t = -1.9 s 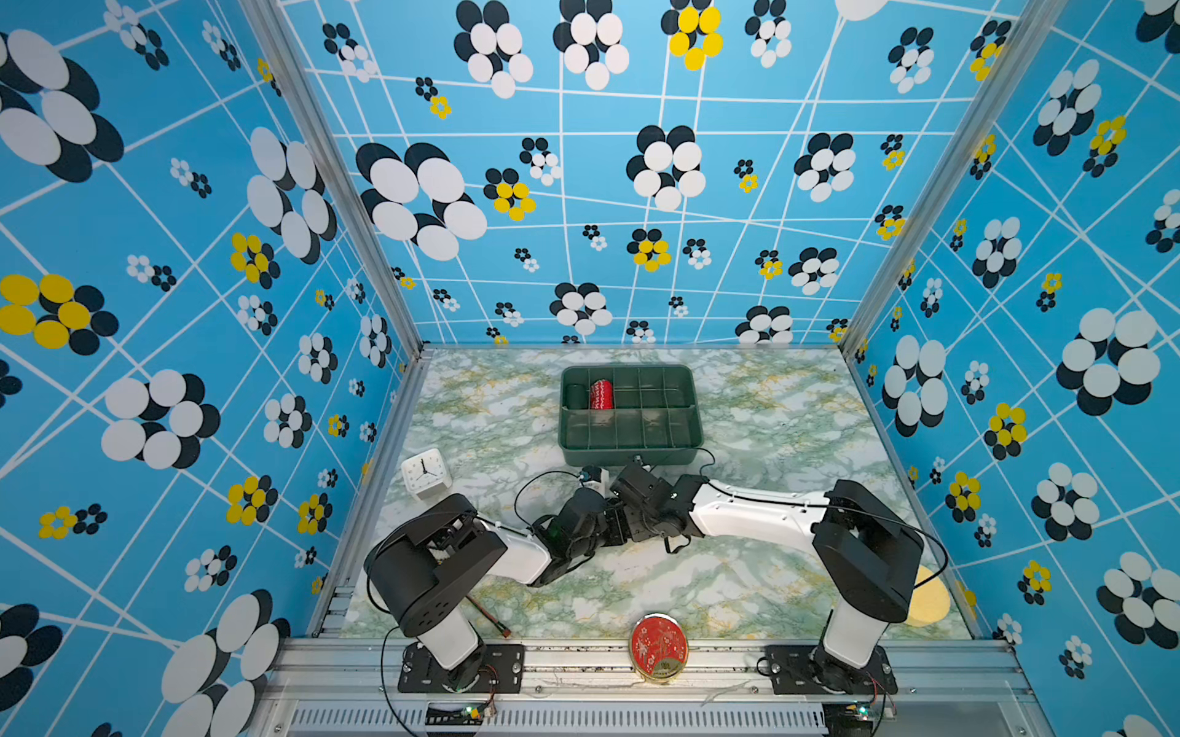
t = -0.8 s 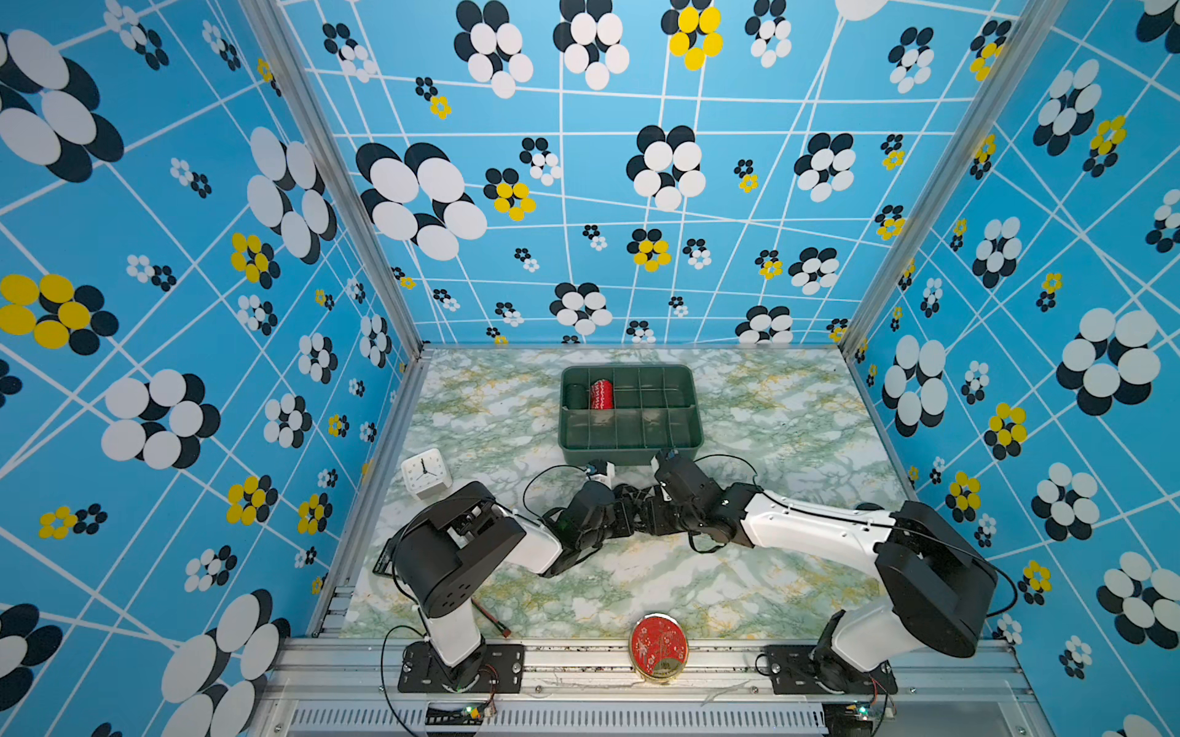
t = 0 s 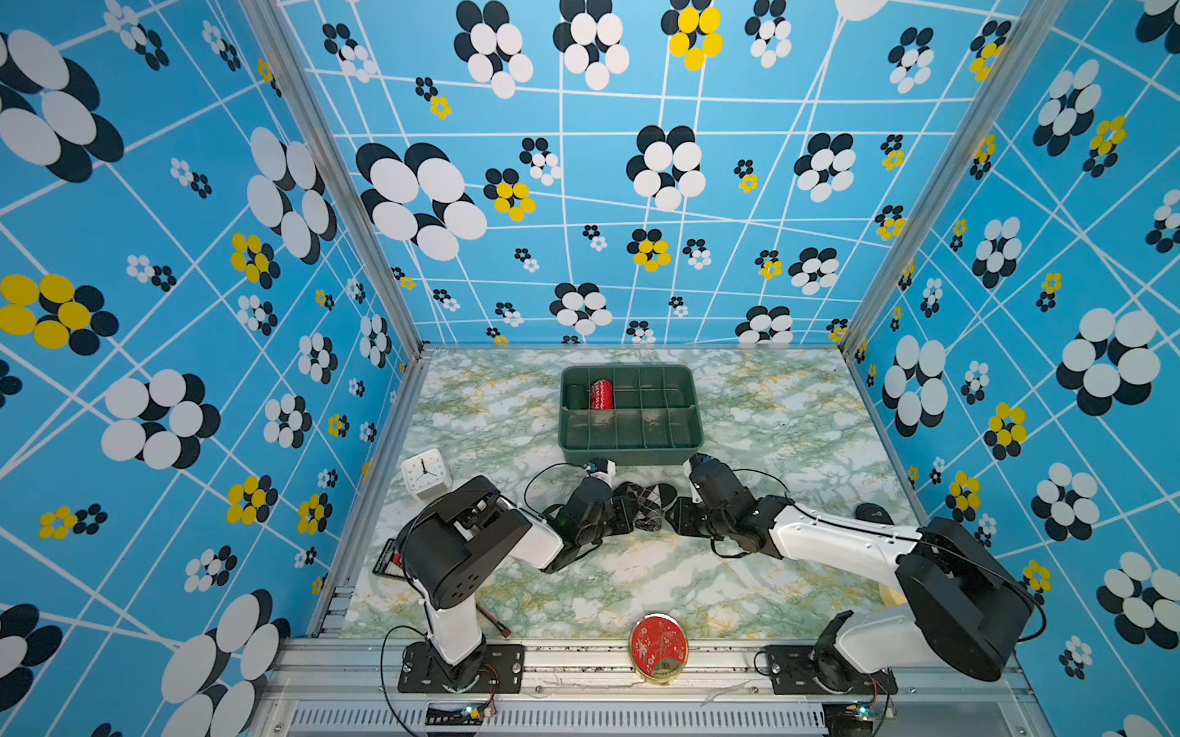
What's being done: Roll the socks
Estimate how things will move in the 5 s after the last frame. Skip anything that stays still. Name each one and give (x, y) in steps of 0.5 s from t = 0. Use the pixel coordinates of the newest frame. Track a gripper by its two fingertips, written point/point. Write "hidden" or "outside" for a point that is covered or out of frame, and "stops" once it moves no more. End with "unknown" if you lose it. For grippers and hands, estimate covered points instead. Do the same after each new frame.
dark argyle socks: (651, 505) (648, 503) (646, 501) (644, 497) (640, 490) (636, 487) (632, 487) (630, 489) (628, 491) stops
robot's left gripper: (637, 509)/(637, 509) (640, 508)/(640, 508) (642, 508)/(642, 508) (643, 505)/(643, 505) (640, 499)/(640, 499) (639, 498)/(639, 498) (636, 500)/(636, 499) (626, 501)/(628, 501) (619, 505)/(624, 504) (610, 513)/(611, 513) (589, 518)/(589, 518)
robot's right gripper: (666, 516)/(676, 517) (656, 516)/(666, 517) (645, 512)/(664, 514) (642, 506)/(660, 508) (637, 496)/(650, 499) (639, 493)/(640, 493) (639, 494)/(641, 494) (633, 497)/(635, 497) stops

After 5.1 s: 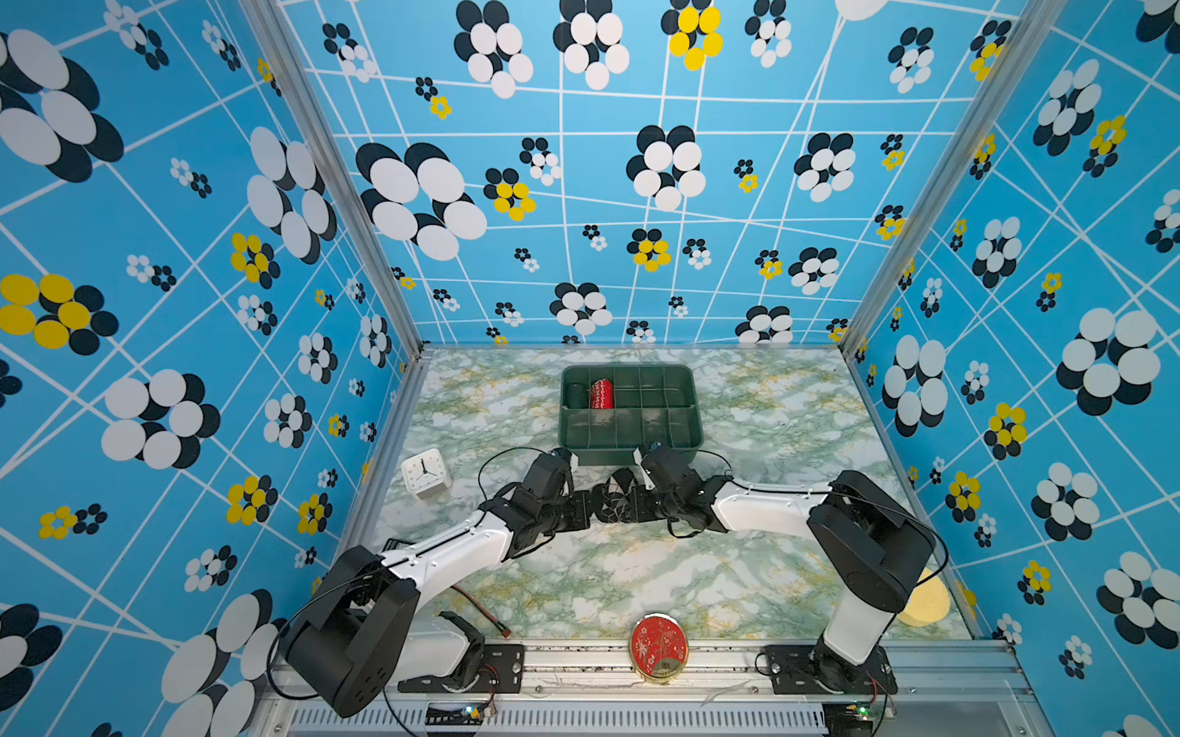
robot's left gripper: (592, 510)/(592, 510) (616, 496)/(616, 496) (620, 500)/(620, 500) (624, 498)/(624, 498) (623, 499)/(623, 499) (618, 504)/(618, 504) stops

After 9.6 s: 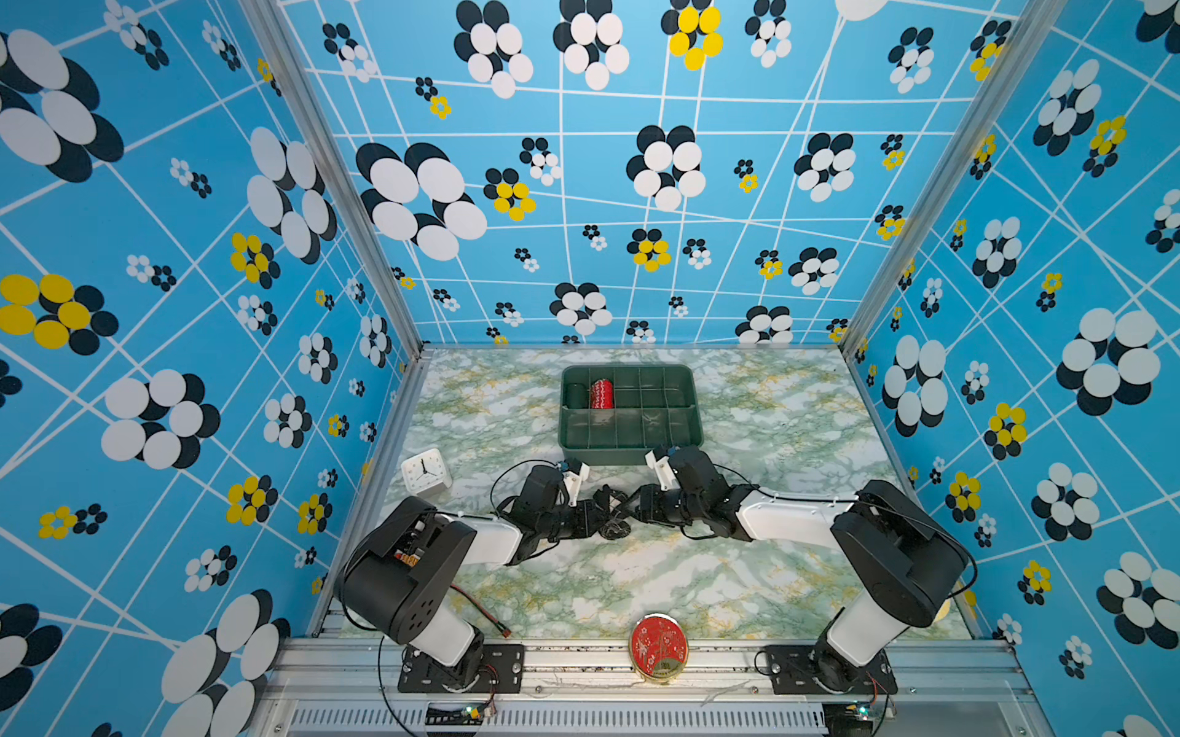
dark argyle socks: (612, 514) (613, 512) (614, 510) (614, 510) (612, 511) (610, 513) (613, 516) (624, 502) (639, 440) (646, 390) (625, 367)
robot's left gripper: (607, 521)/(607, 521) (607, 522)/(607, 522) (608, 521)/(608, 521) (608, 521)/(608, 521) (607, 520)/(608, 520) (601, 522)/(606, 521) (577, 538)/(585, 537) (556, 519)/(564, 518) stops
robot's right gripper: (621, 508)/(635, 511) (615, 515)/(628, 519) (611, 513)/(624, 517) (611, 513)/(618, 515) (611, 513)/(617, 513) (609, 516)/(615, 514) (613, 521)/(620, 519) (625, 513)/(632, 510) (642, 431)/(649, 430) (650, 389)/(656, 389) (624, 368)/(630, 369)

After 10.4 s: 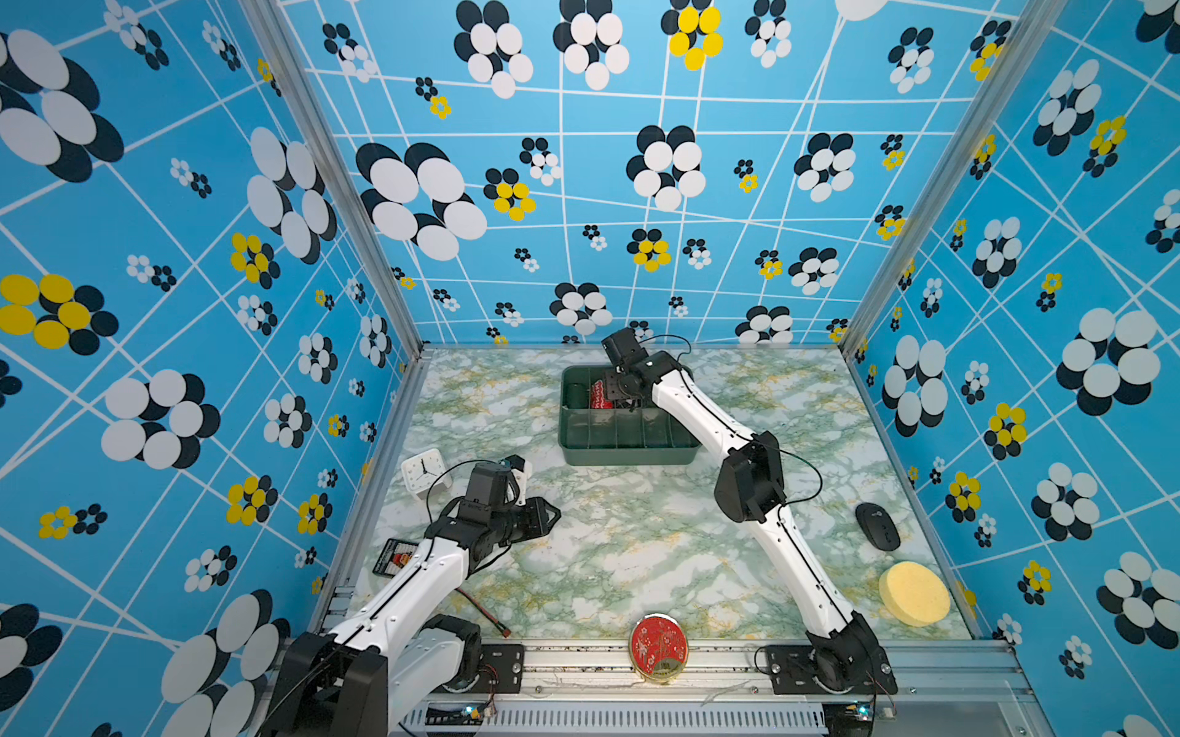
robot's right gripper: (610, 386)/(637, 384) (611, 373)/(637, 372) (624, 367)/(627, 367) (621, 374)/(623, 374) (618, 379)/(620, 379) (620, 380)/(622, 380) (619, 382)/(621, 382) (612, 377)/(620, 377) (603, 358)/(614, 359) (625, 366)/(636, 366) (627, 375)/(637, 375)

